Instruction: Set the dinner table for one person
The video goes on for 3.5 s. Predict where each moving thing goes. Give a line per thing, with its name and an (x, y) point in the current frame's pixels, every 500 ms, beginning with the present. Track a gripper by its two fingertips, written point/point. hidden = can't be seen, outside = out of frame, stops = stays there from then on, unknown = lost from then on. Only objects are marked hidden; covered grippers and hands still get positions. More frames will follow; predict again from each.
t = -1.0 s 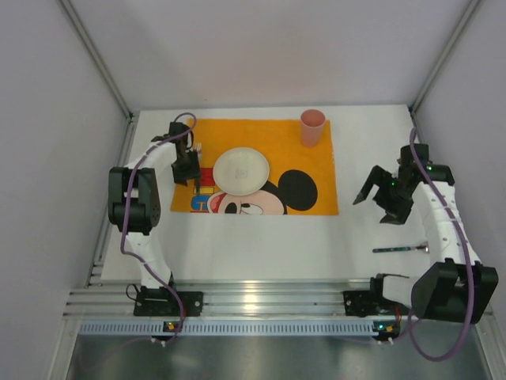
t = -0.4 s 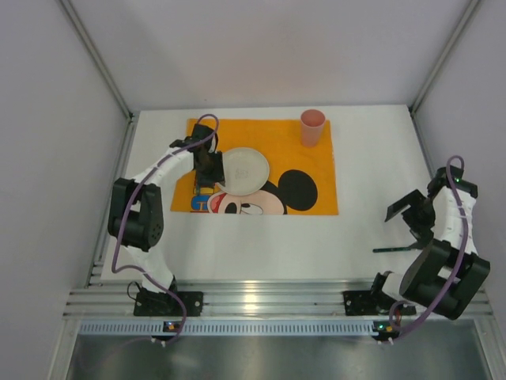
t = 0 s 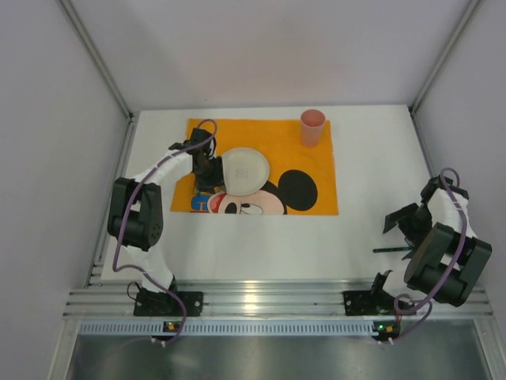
spoon with green handle: (401, 249) (400, 245) (383, 221) (318, 136) (291, 162) (288, 169) stops
robot's left gripper: (215, 192)/(225, 190) (211, 192)/(221, 189) (211, 192)/(220, 189) (209, 183)/(219, 181) (196, 181)/(207, 177) (185, 186)/(197, 182) (170, 158)/(196, 149) (159, 196)/(185, 192)
robot's right gripper: (387, 234)/(405, 259) (388, 244)/(396, 255) (394, 239)/(394, 240) (318, 144)/(319, 144) (289, 177)/(290, 177) (282, 177)/(293, 177) (281, 167)/(298, 165) (316, 181)/(344, 172)

